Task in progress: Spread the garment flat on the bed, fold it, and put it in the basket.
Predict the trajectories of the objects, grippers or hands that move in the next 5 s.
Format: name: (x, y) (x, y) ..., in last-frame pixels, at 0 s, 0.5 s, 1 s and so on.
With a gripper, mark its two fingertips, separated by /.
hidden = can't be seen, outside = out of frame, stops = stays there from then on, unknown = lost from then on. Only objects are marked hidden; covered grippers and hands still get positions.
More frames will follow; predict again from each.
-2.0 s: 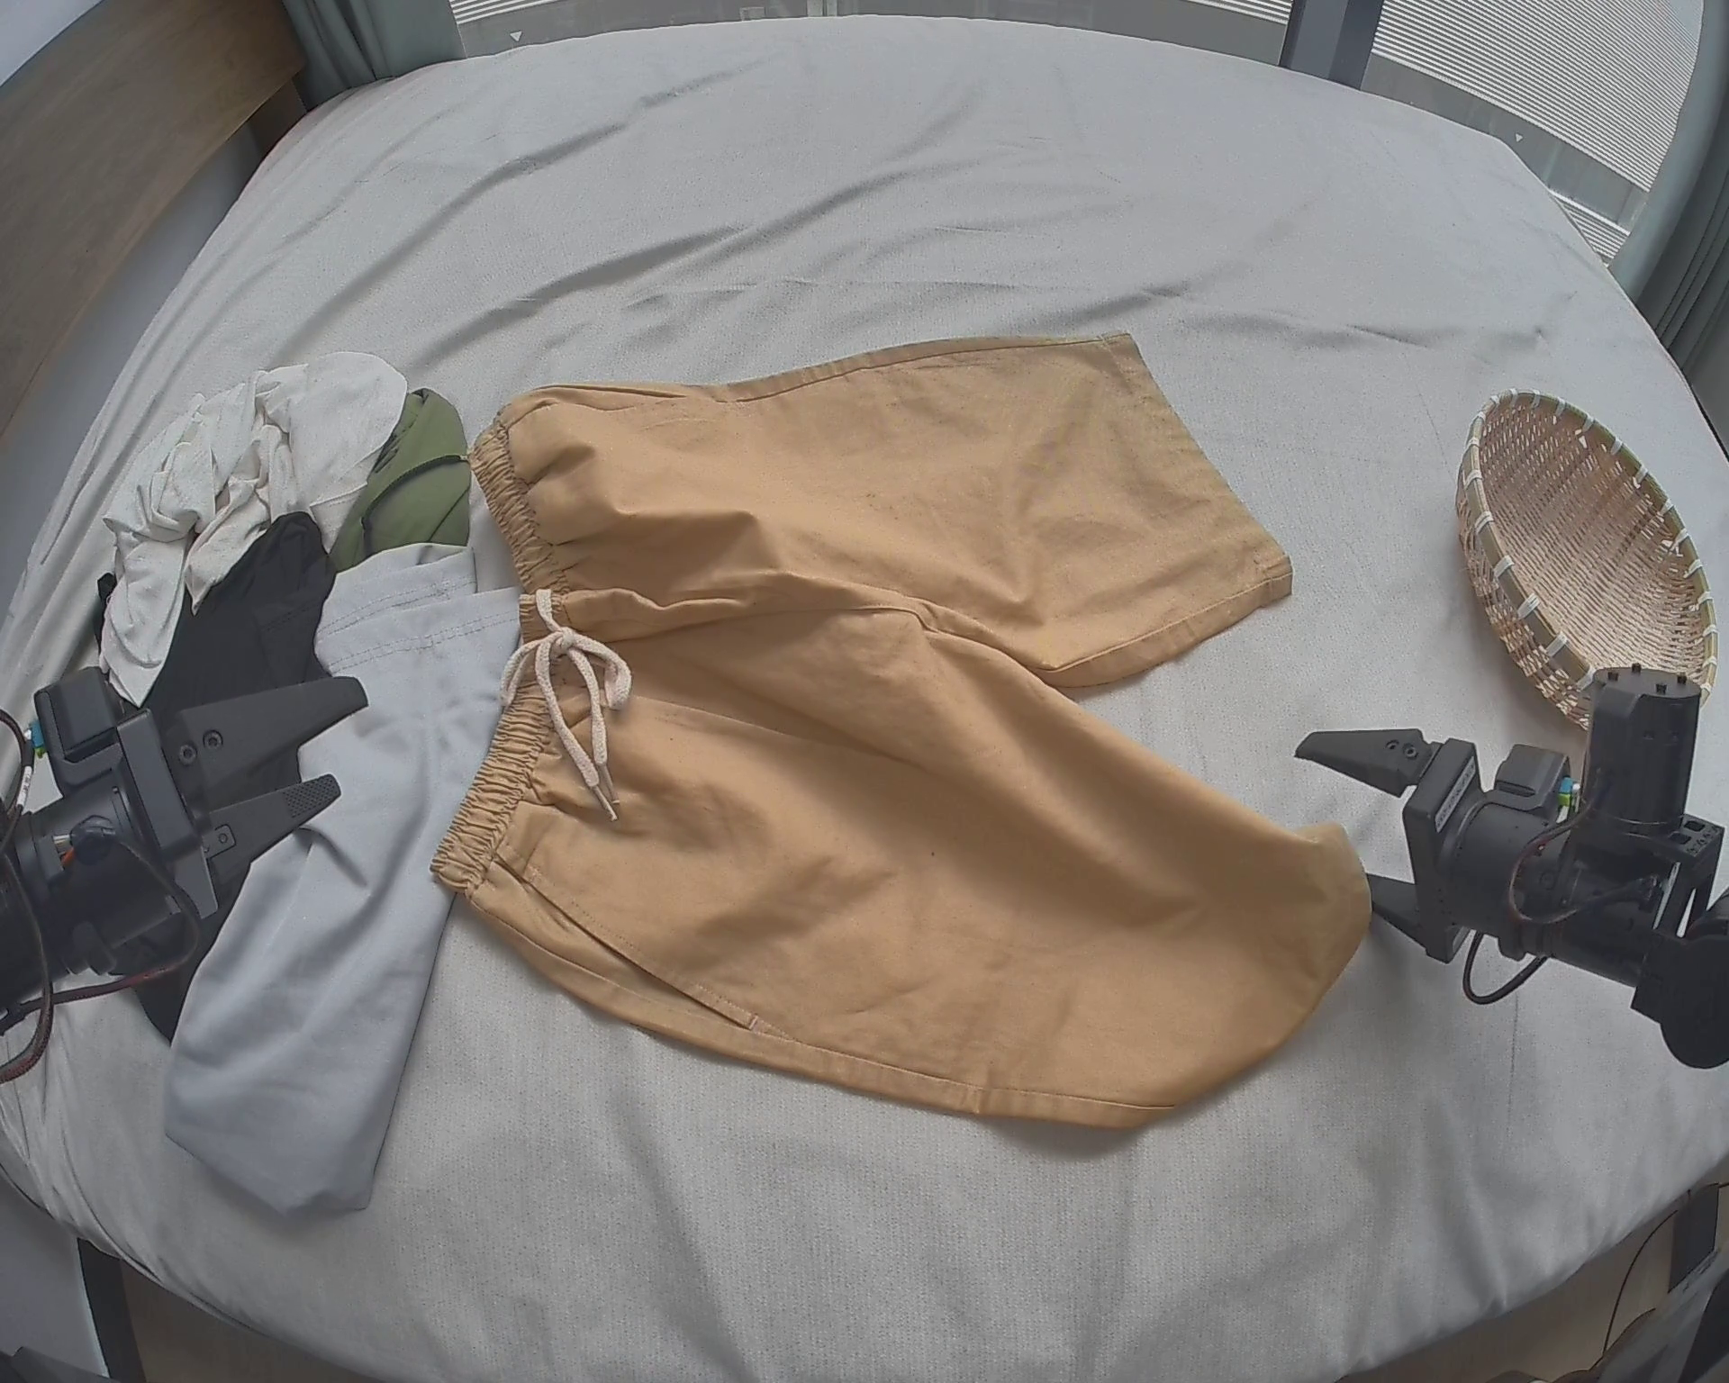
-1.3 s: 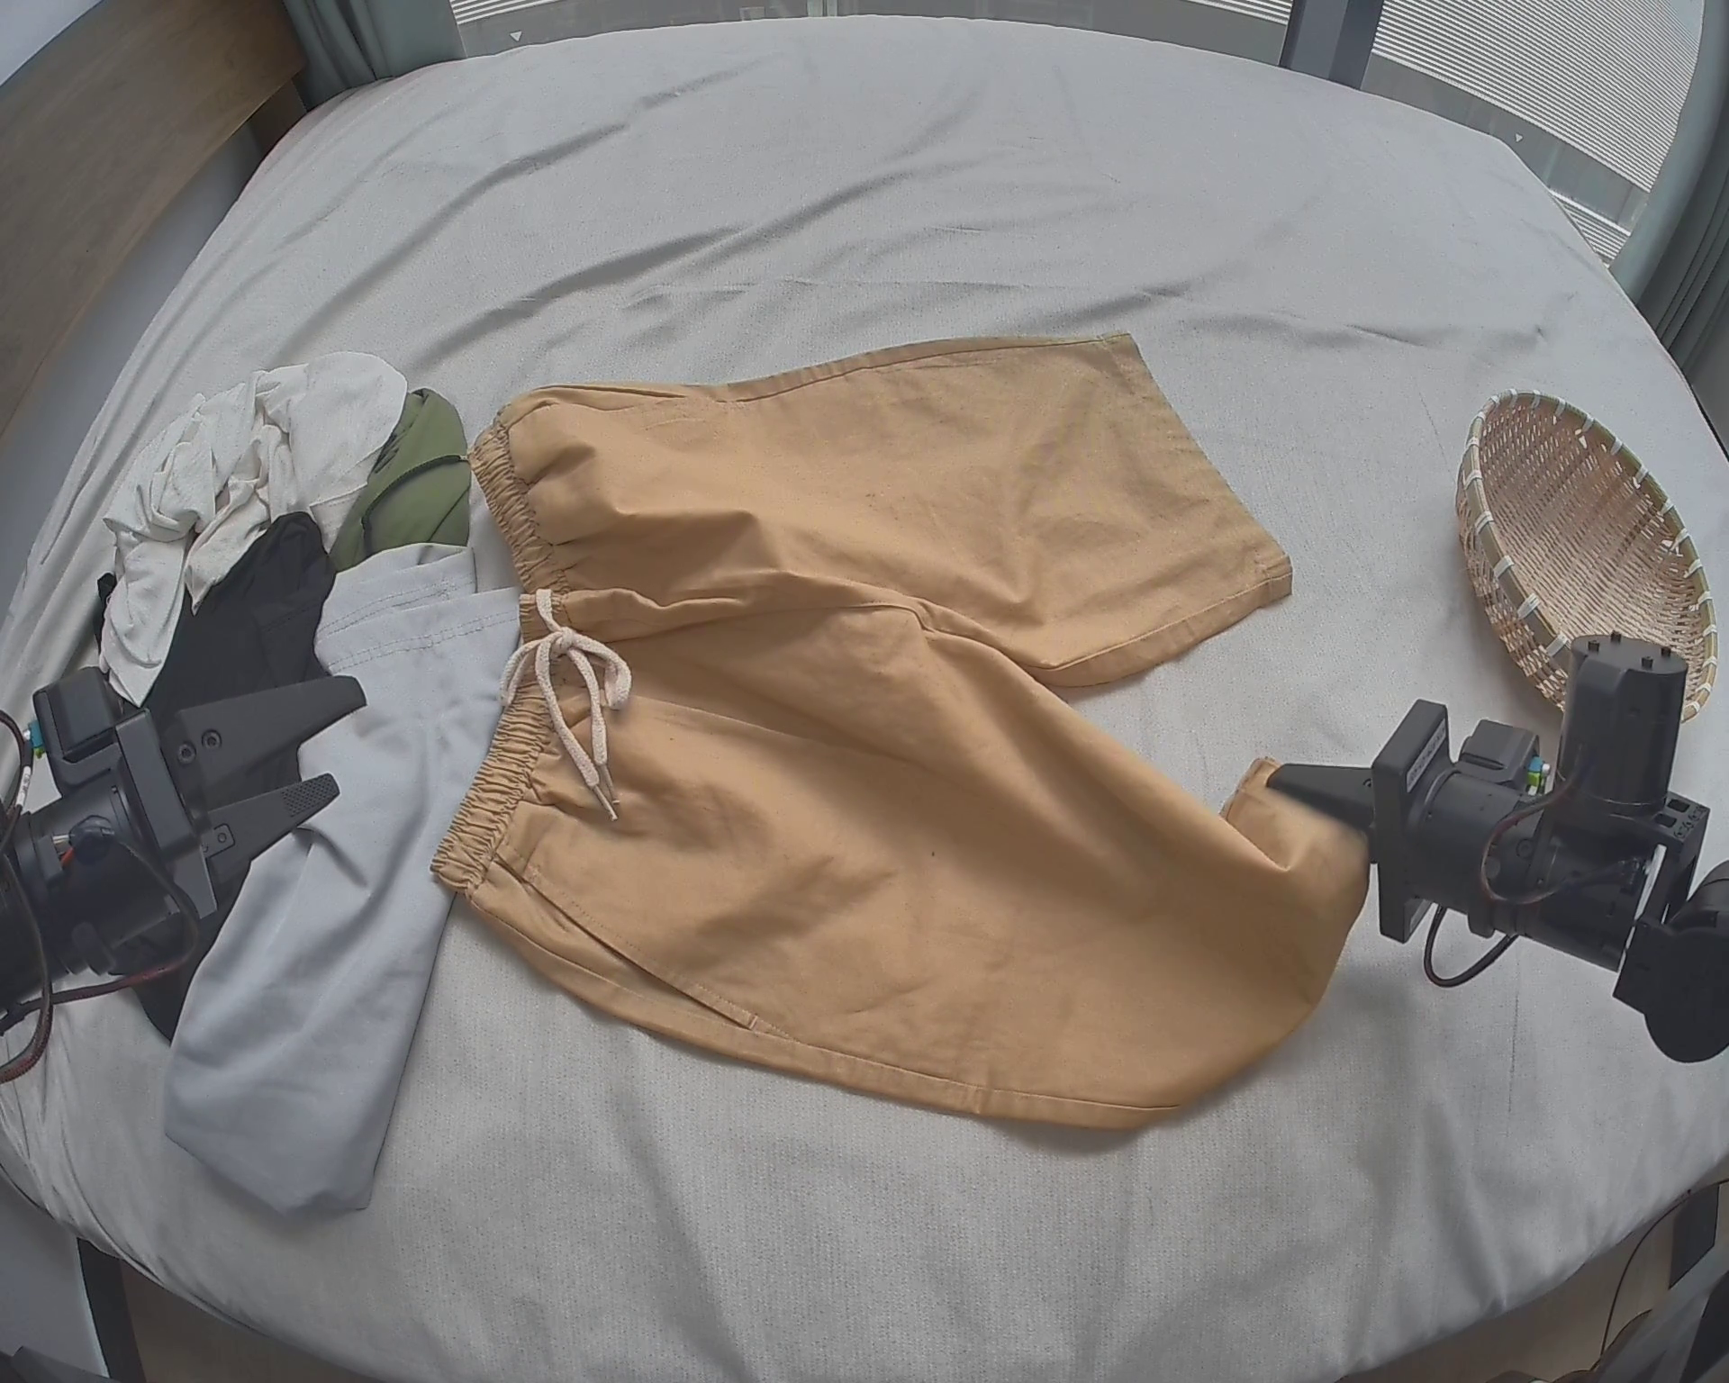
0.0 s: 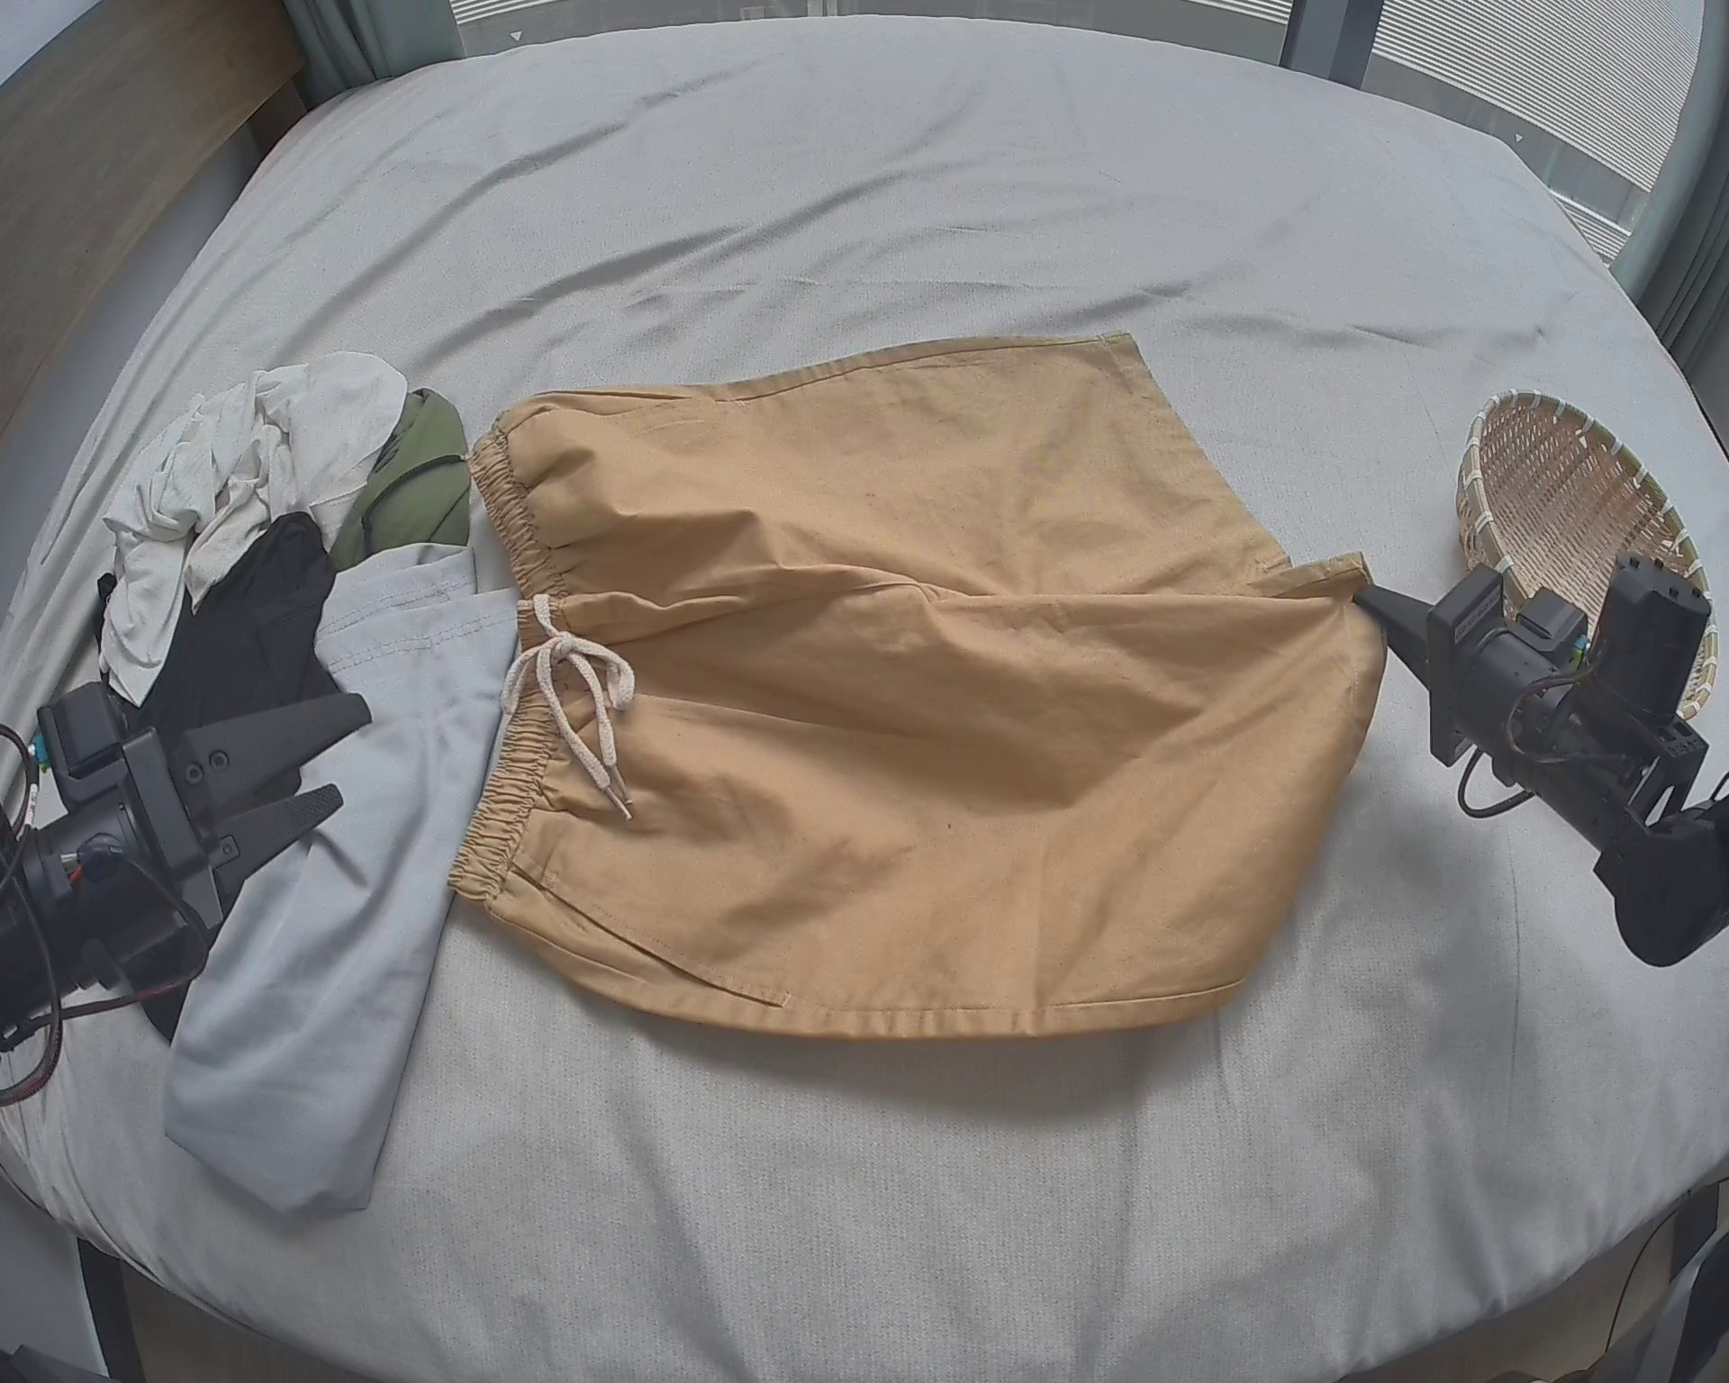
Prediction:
robot's left gripper: (334, 797)/(358, 718) (354, 849)/(390, 787) (353, 847)/(387, 790) (350, 849)/(383, 794) (354, 850)/(388, 795) (386, 896)/(434, 838) (441, 891)/(501, 836) (487, 864)/(511, 844) (495, 854)/(500, 849) (477, 827)/(482, 823) (478, 829)/(483, 825)
robot's right gripper: (1368, 579)/(1369, 588) (1354, 584)/(1393, 690) (1296, 704)/(1349, 789) (1266, 764)/(1313, 844) (1393, 725)/(1401, 824) (1484, 775)/(1496, 861) (1490, 791)/(1500, 875) (1495, 789)/(1504, 873) (1431, 870)/(1458, 935) (1310, 958)/(1373, 943) (1278, 979)/(1338, 931)

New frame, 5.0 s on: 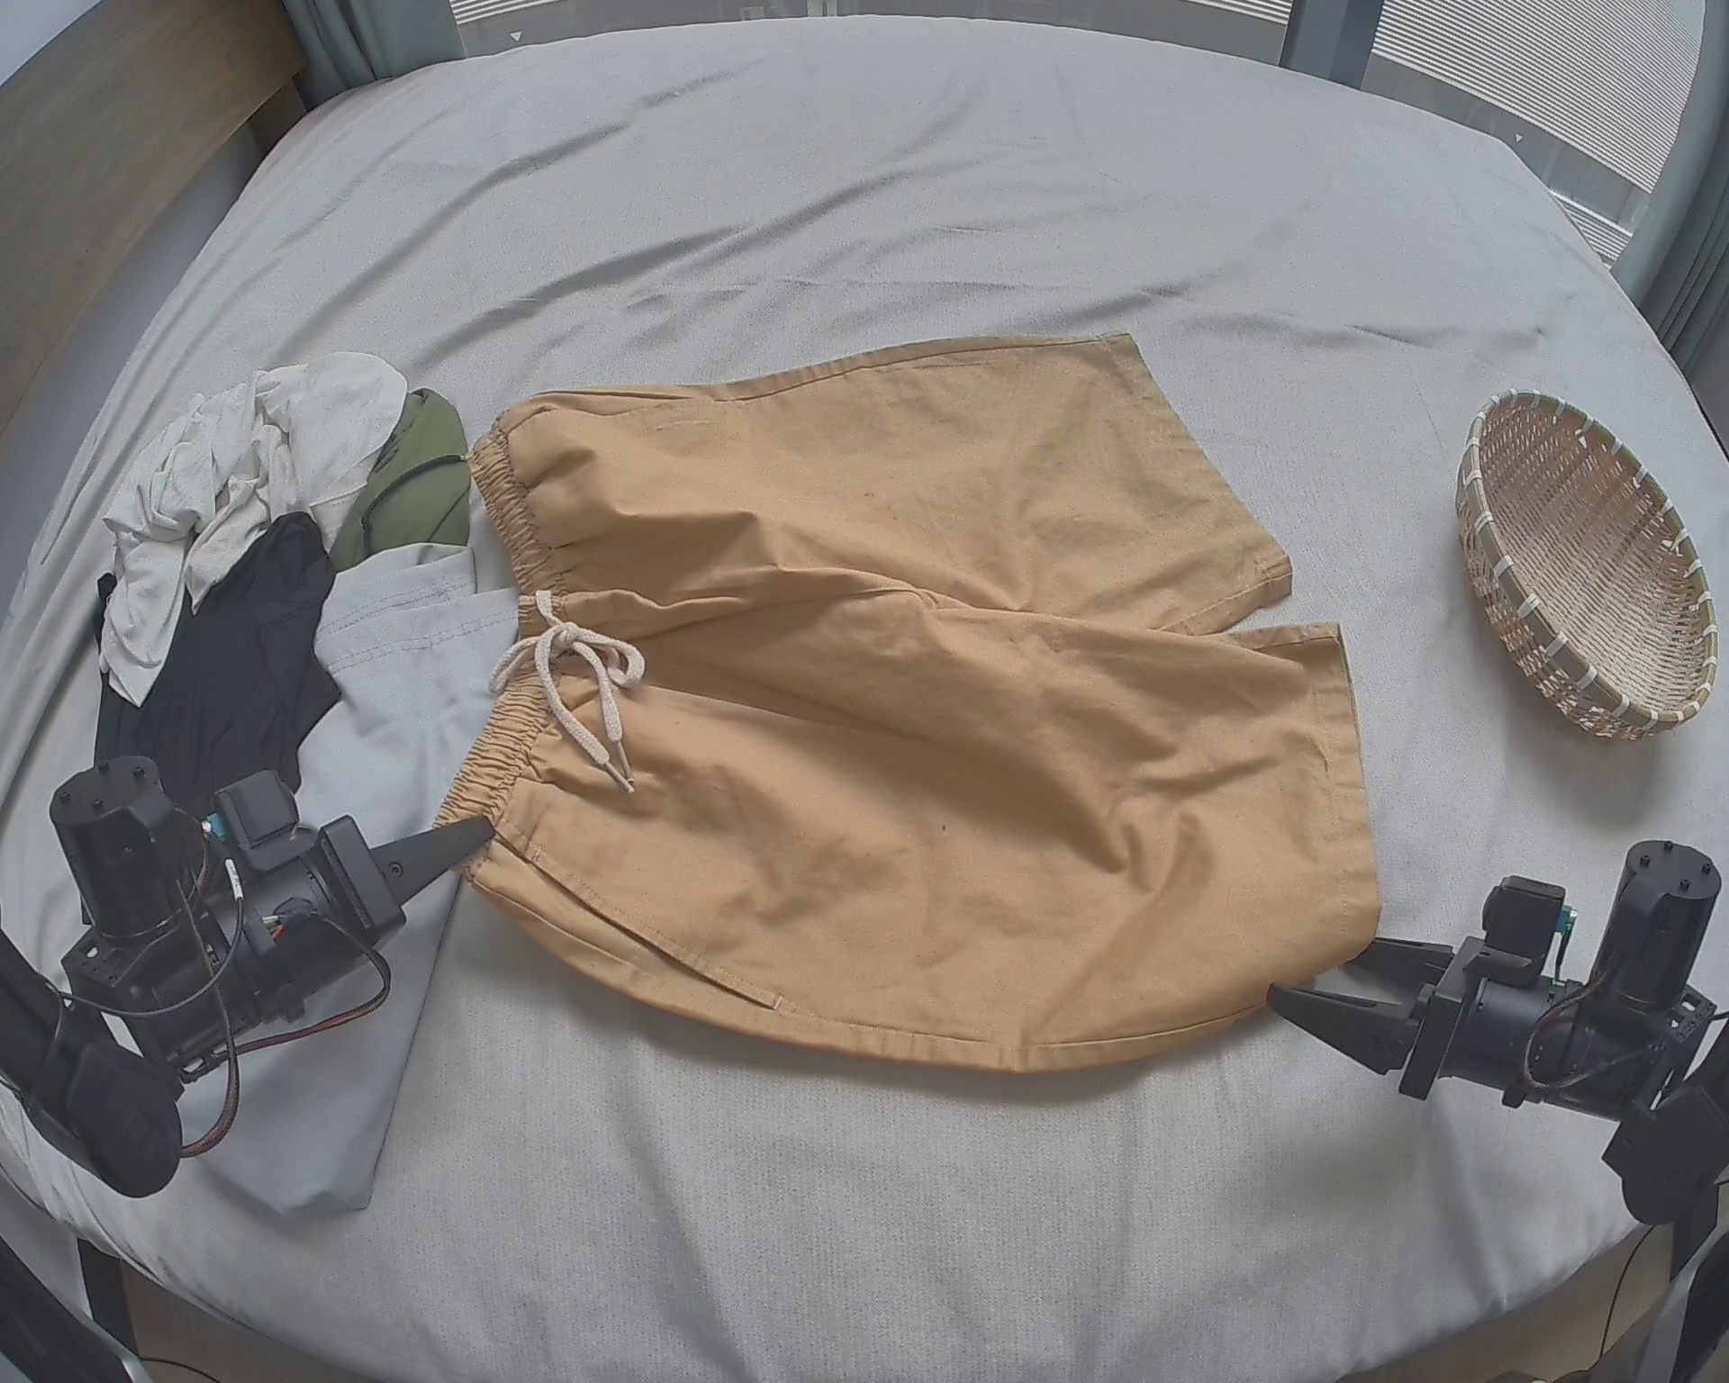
tan drawstring shorts: (910, 710) (910, 710) (910, 718) (910, 727) (910, 729) (910, 731) (918, 754) (926, 794) (930, 854) (934, 918) (900, 839)
robot's left gripper: (478, 829)/(483, 825) (476, 829)/(480, 825) (475, 835)/(479, 831) (475, 846)/(479, 842) (474, 842)/(478, 838) (475, 853)/(480, 849) (487, 921)/(492, 917) (501, 1065)/(505, 1063) (507, 1171)/(512, 1171) (494, 1287)/(500, 1288) (449, 1118)/(454, 1119)
robot's right gripper: (1278, 979)/(1338, 931) (1294, 1002)/(1297, 999) (1324, 1028)/(1327, 1026) (1332, 1053)/(1348, 1041) (1282, 1073)/(1345, 1028) (1269, 1062)/(1295, 1045) (1311, 1062)/(1314, 1060) (1354, 1099)/(1357, 1098) (1374, 1172)/(1378, 1170) (1415, 1239)/(1418, 1236) (1502, 910)/(1504, 909)

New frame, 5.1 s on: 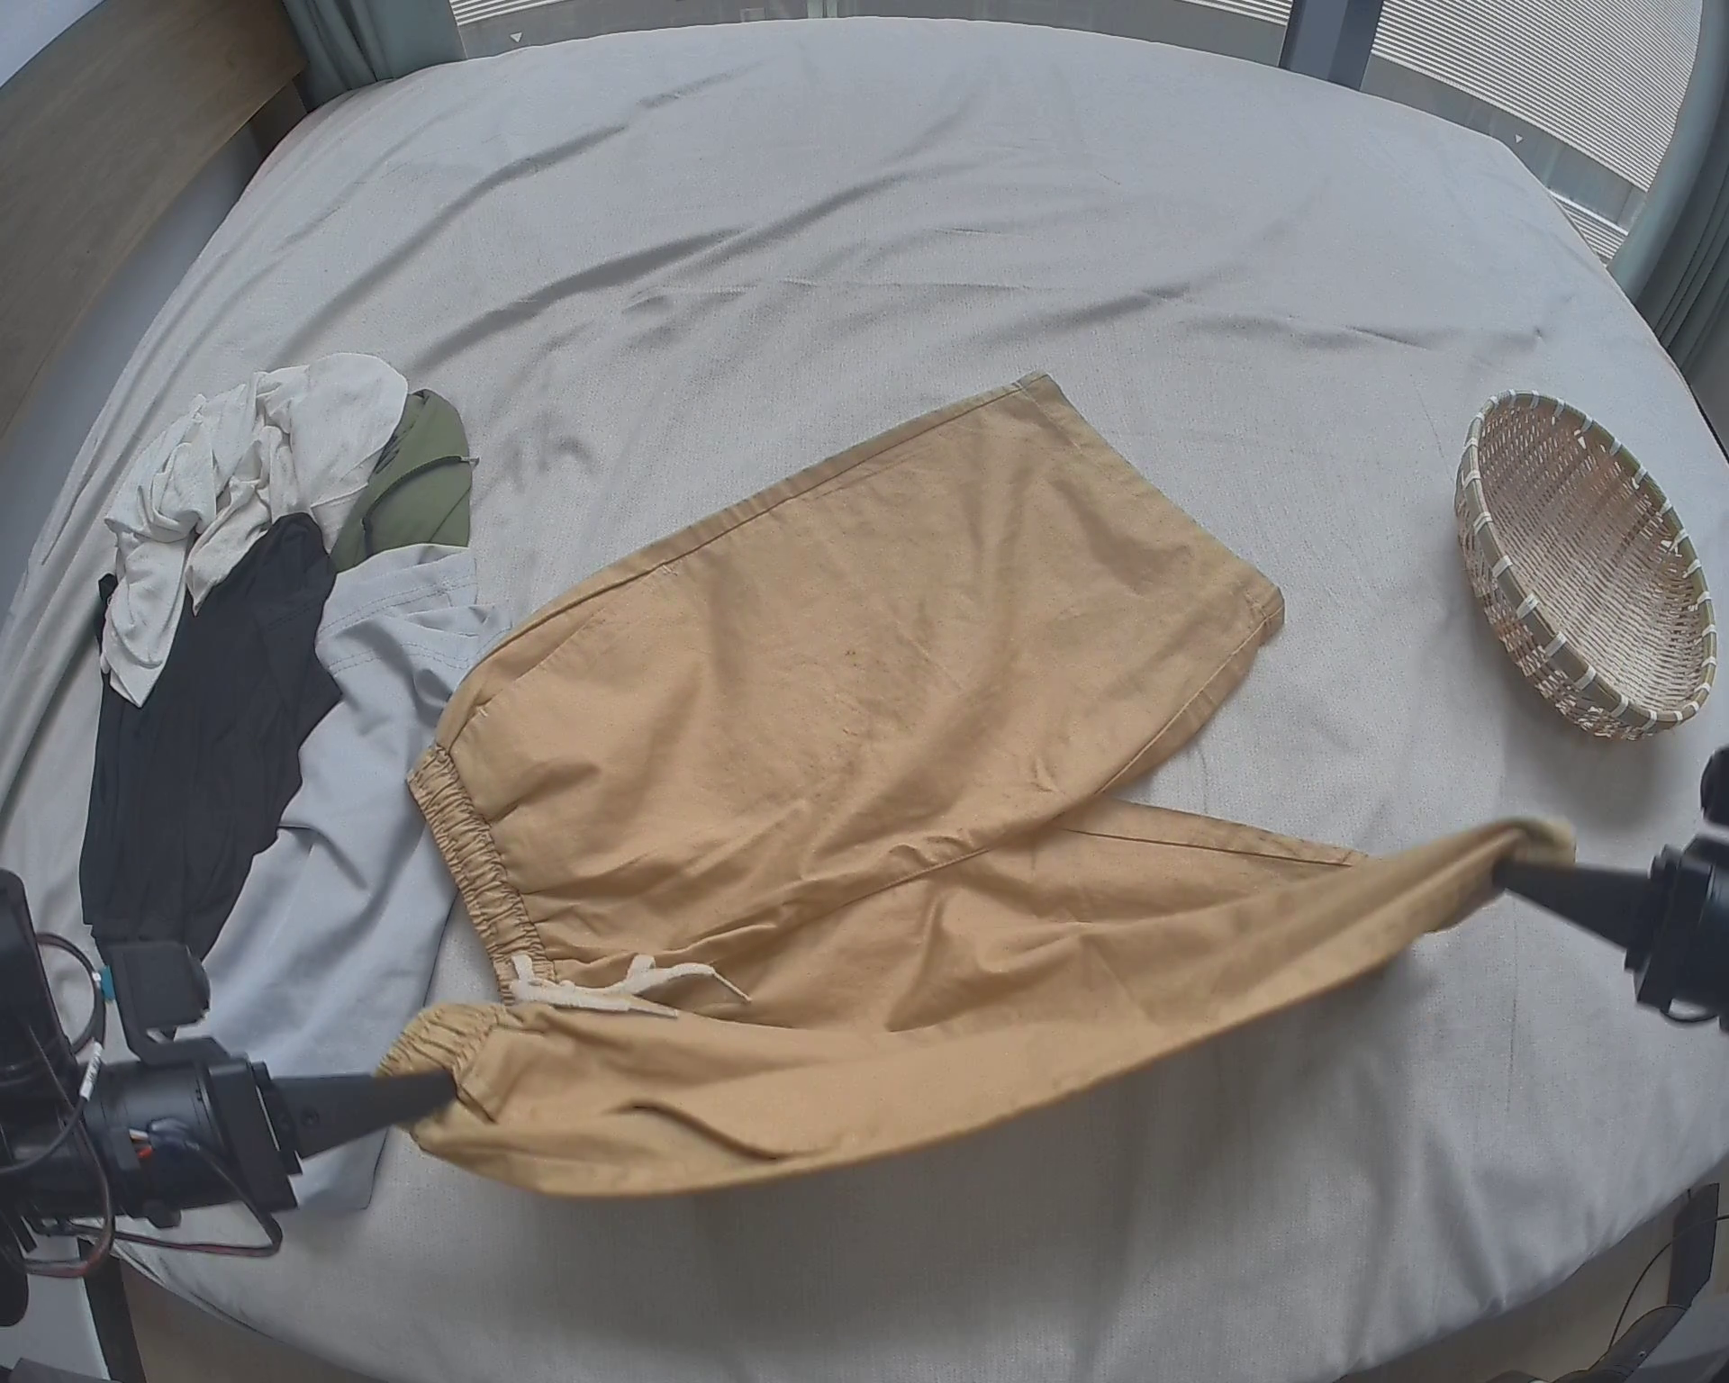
tan drawstring shorts: (891, 816) (951, 713) (913, 675) (882, 670) (851, 665) (843, 670) (836, 676) (829, 681) (829, 681) (834, 682) (886, 698)
robot's left gripper: (436, 1061)/(440, 1062) (378, 864)/(381, 860) (343, 818)/(346, 812) (339, 799)/(342, 793) (347, 782)/(350, 775) (365, 819)/(380, 786) (329, 847)/(372, 751) (329, 864)/(364, 776) (326, 870)/(360, 784) (327, 874)/(363, 788) (370, 960)/(420, 886)
robot's right gripper: (1512, 821)/(1513, 820) (1451, 499)/(1454, 502) (1349, 378)/(1353, 382) (1286, 351)/(1290, 354) (1198, 343)/(1203, 347) (1125, 336)/(1154, 352) (1128, 437)/(1220, 484) (1219, 587)/(1294, 657) (1154, 588)/(1225, 659) (1134, 574)/(1155, 605) (1250, 609)/(1253, 613)

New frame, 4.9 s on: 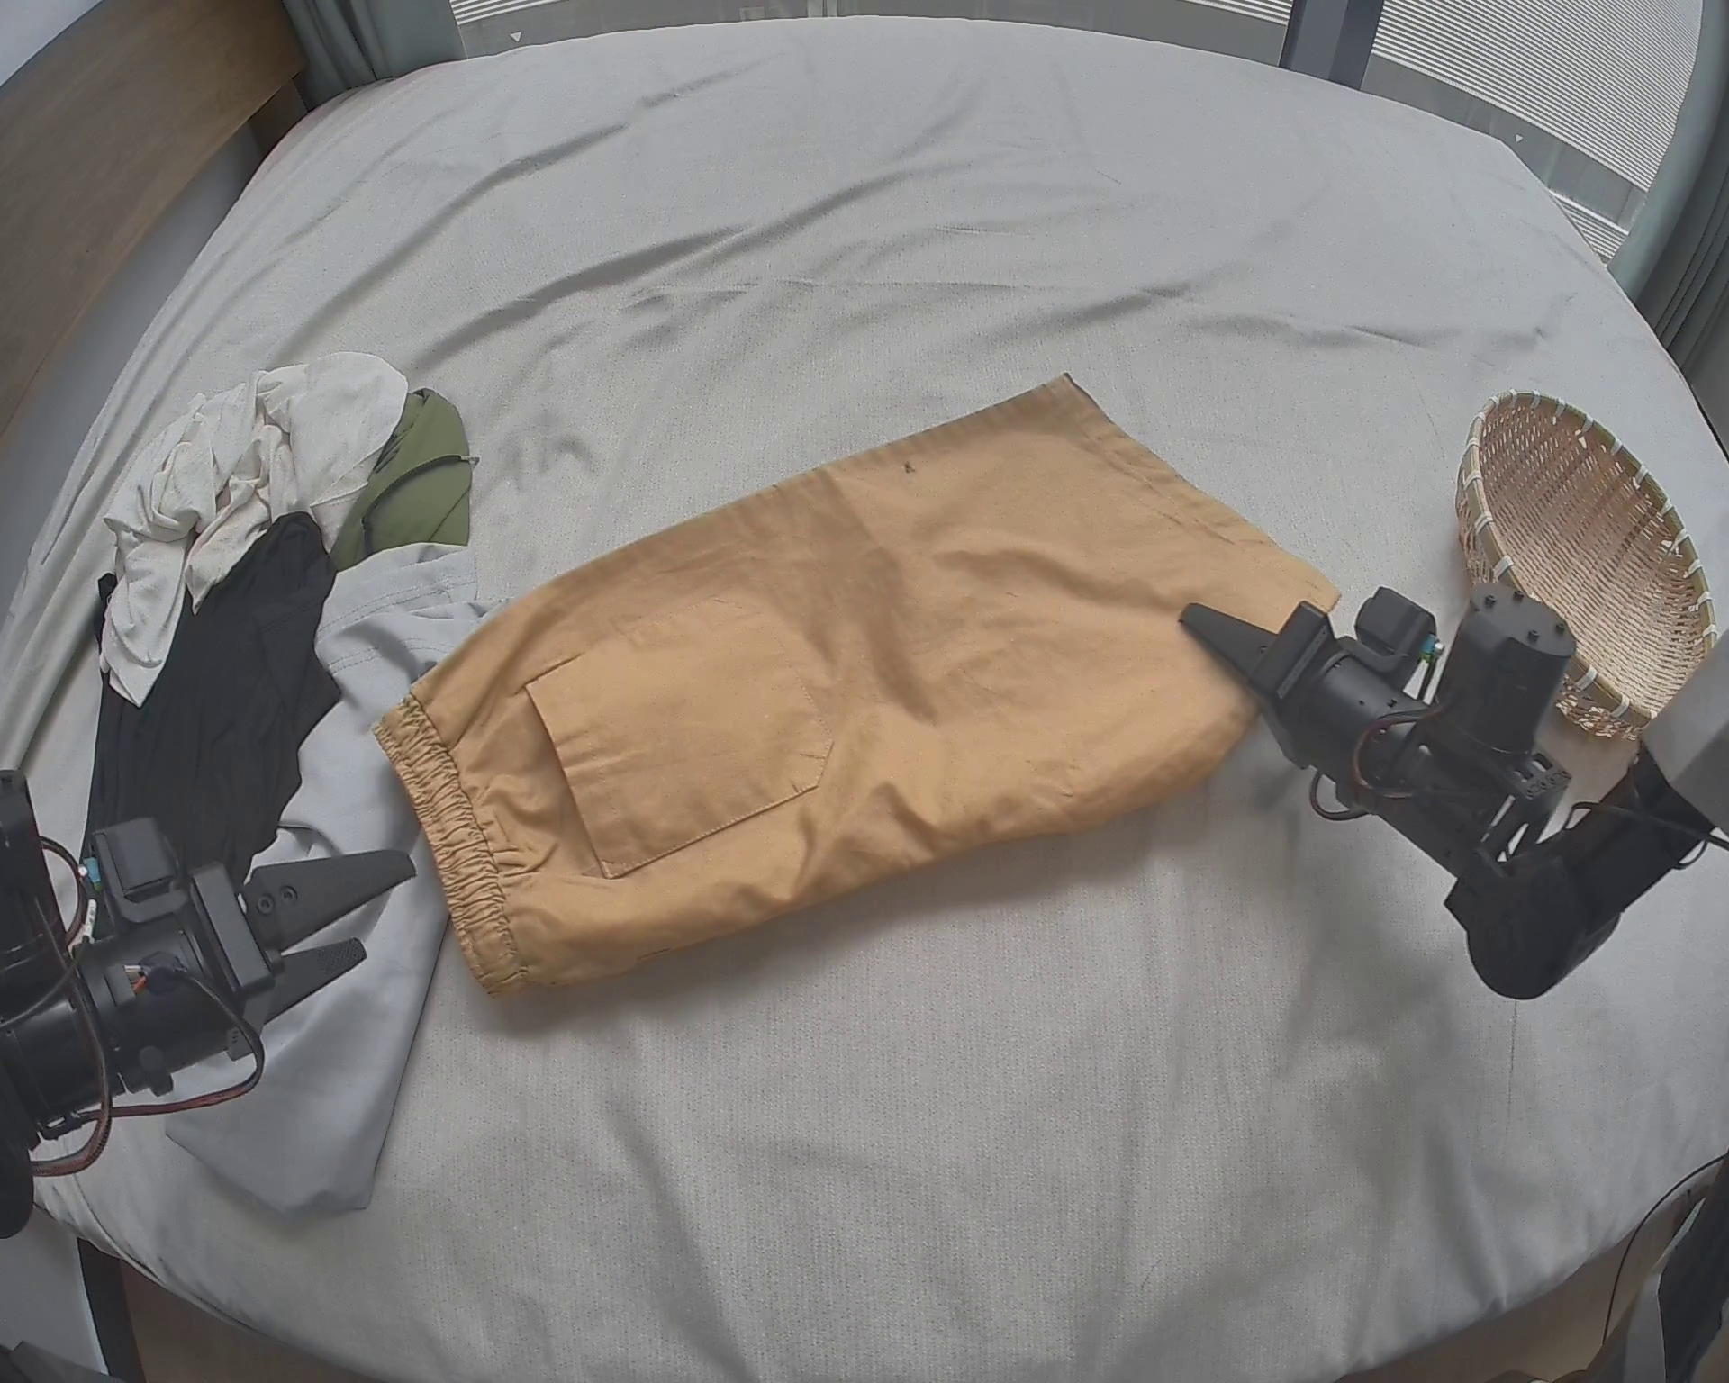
tan drawstring shorts: (854, 689) (1013, 737) (1021, 751) (994, 771) (967, 790) (876, 825) (766, 857) (795, 851) (863, 846) (931, 841) (977, 841)
robot's left gripper: (360, 948)/(407, 872) (450, 941)/(509, 879) (544, 926)/(619, 872) (650, 878)/(743, 815) (668, 842)/(679, 832) (494, 928)/(504, 916) (342, 867)/(349, 855) (540, 707)/(551, 693) (865, 654)/(885, 641) (1037, 713)/(1059, 704) (1026, 748)/(1141, 705)
robot's right gripper: (1213, 601)/(1215, 606) (1373, 692)/(1376, 695) (1407, 699)/(1465, 759) (1504, 702)/(1549, 763) (1512, 710)/(1555, 770) (1509, 731)/(1553, 789) (1503, 740)/(1547, 797) (1499, 747)/(1543, 803) (1489, 752)/(1533, 807) (1469, 773)/(1511, 827) (1455, 801)/(1498, 850)

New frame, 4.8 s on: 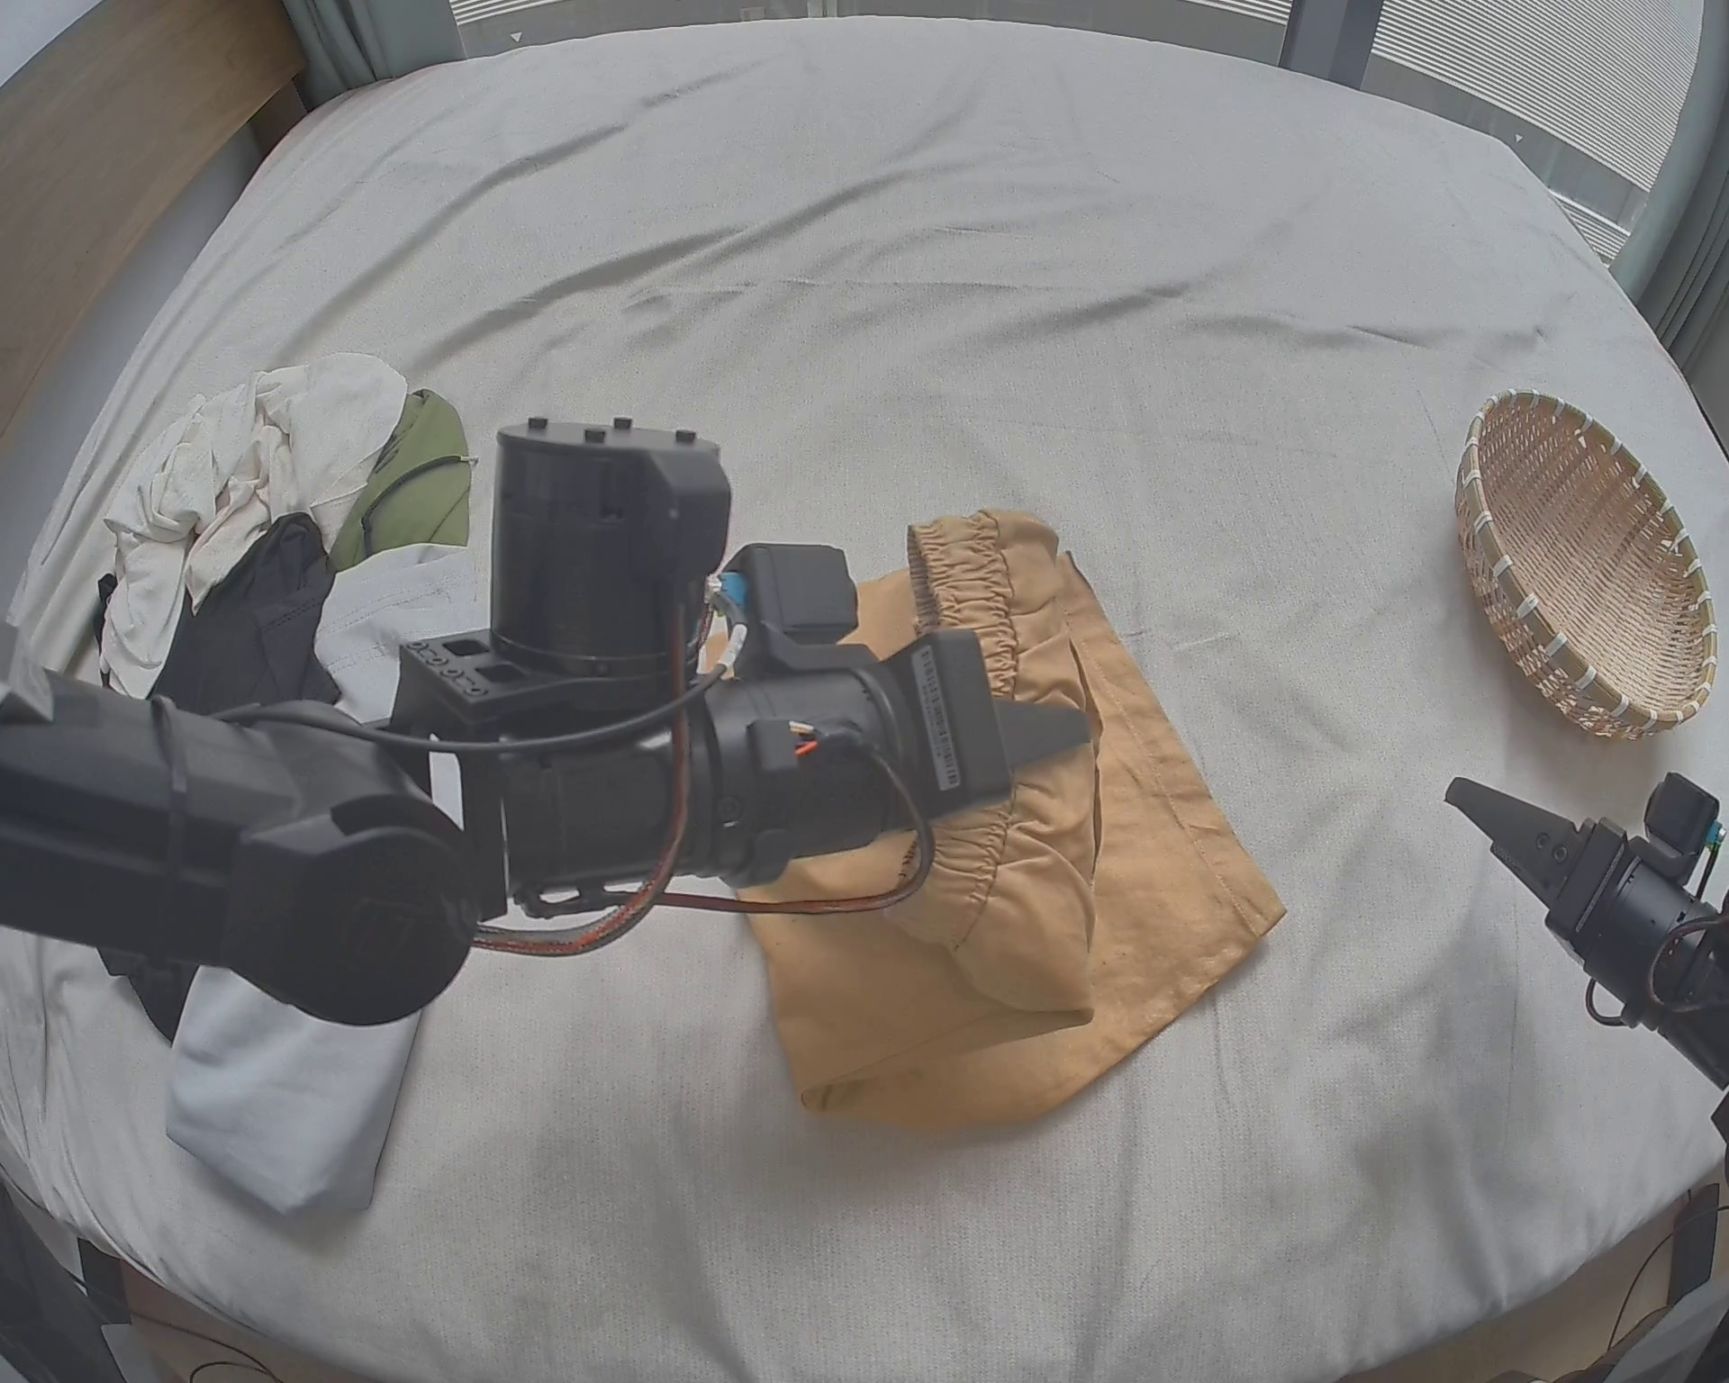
tan drawstring shorts: (973, 837) (981, 845) (981, 845) (981, 845) (981, 845) (981, 845) (981, 845) (1059, 873) (1194, 891) (1232, 804) (1290, 672)
robot's left gripper: (1063, 734)/(1087, 725) (957, 775)/(1114, 716) (726, 809)/(857, 748) (515, 863)/(608, 803) (428, 867)/(500, 806) (406, 920)/(471, 871) (412, 934)/(476, 883) (409, 934)/(473, 881) (404, 955)/(466, 909) (407, 978)/(469, 939) (409, 990)/(470, 954)
robot's right gripper: (1464, 777)/(1506, 830) (1423, 844)/(1465, 886) (1351, 889)/(1396, 923) (1238, 925)/(1300, 951) (1146, 909)/(1214, 931) (1090, 880)/(1160, 906) (1128, 902)/(1140, 906) (1232, 892)/(1240, 896) (1360, 869)/(1362, 869) (1394, 804)/(1388, 802) (1459, 477)/(1451, 492)

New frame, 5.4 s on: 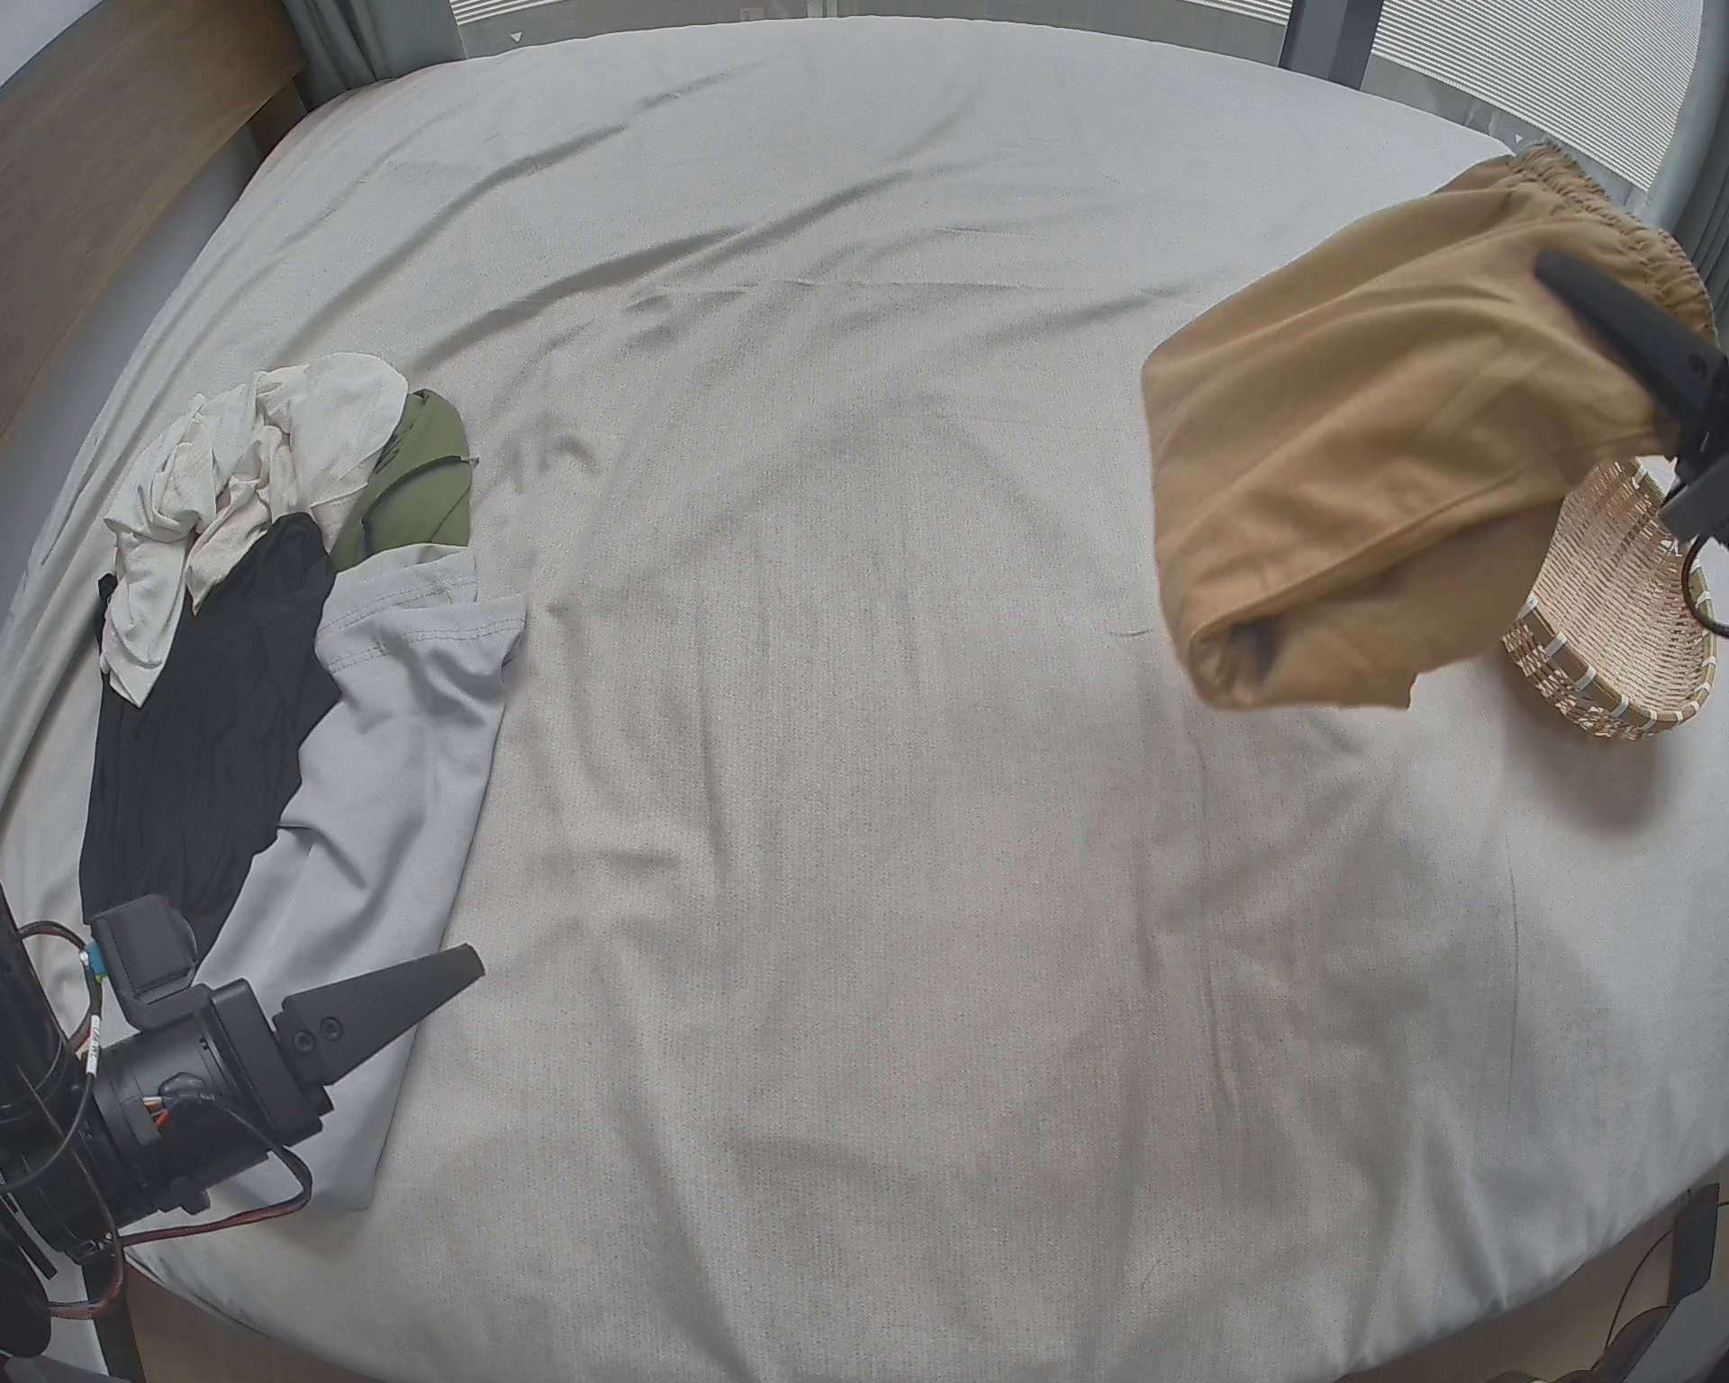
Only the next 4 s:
tan drawstring shorts: (1405, 421) (1561, 330) (1648, 351) (1653, 385) (1649, 482) (1634, 530) stops
robot's left gripper: (410, 999)/(469, 963) (409, 1005)/(466, 969) (410, 1013)/(468, 978) (411, 1020)/(469, 987) (412, 1027)/(470, 994) (400, 1022)/(450, 990) (361, 1096)/(352, 1156) (284, 1253)/(307, 1376) (97, 1142)/(209, 1223)
robot's right gripper: (1568, 221)/(1566, 243) (1651, 222)/(1658, 240) (1710, 277)/(1720, 291) (1701, 310)/(1712, 322) (1690, 409)/(1723, 442) (1688, 487)/outside (1678, 751)/(1713, 719) (1620, 1189)/(1687, 1063) (1640, 1141)/(1727, 1085)

